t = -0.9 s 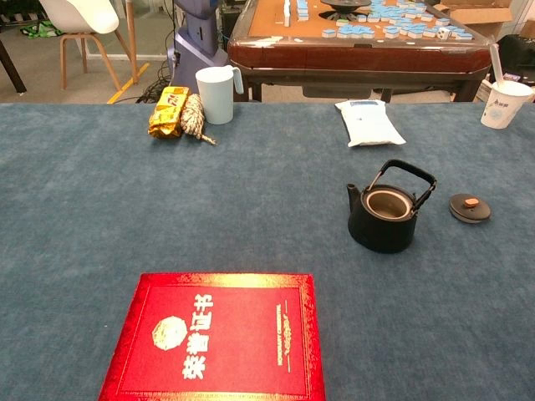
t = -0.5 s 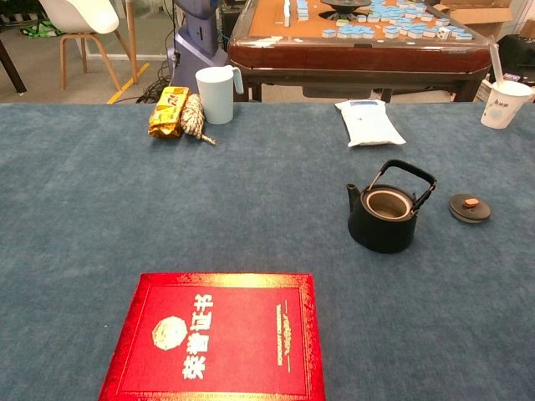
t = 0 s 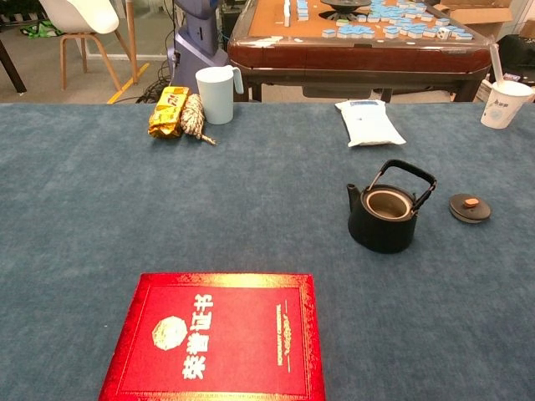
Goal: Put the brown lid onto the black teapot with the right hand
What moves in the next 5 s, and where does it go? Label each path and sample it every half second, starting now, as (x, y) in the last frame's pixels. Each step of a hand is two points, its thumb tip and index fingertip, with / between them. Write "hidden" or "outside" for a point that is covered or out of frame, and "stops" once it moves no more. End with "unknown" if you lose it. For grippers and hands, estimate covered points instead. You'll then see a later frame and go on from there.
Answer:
five-fingered robot hand: outside outside (523, 194)/(494, 158) (512, 201)/(483, 167) (501, 211)/(472, 176) (496, 218)/(467, 182) (488, 221)/(461, 186) (481, 224)/(453, 190) (477, 225)/(451, 192) (474, 225)/(449, 194) (474, 225)/(452, 197)

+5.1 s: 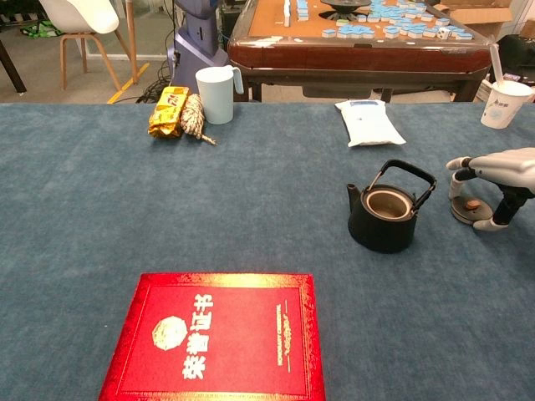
round lid with brown knob: (471, 210) (472, 210) (474, 207) (473, 193) (468, 176) (446, 170) (421, 172) (405, 181) (397, 187) (394, 192) (390, 201)
five-fingered robot hand: (474, 226)/(452, 197) (474, 224)/(453, 197) (475, 221)/(454, 194) (476, 208)/(454, 180) (471, 192)/(447, 162) (449, 187)/(426, 156) (425, 190)/(399, 159) (409, 199)/(385, 168) (401, 205)/(378, 174) (400, 206)/(375, 174) (399, 206)/(369, 169)

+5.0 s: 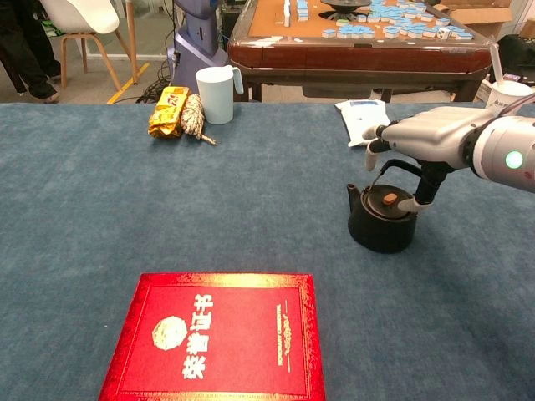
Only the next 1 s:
five-fingered robot hand: (399, 206)/(369, 169) (415, 168)/(386, 124) (533, 117)/(512, 79)

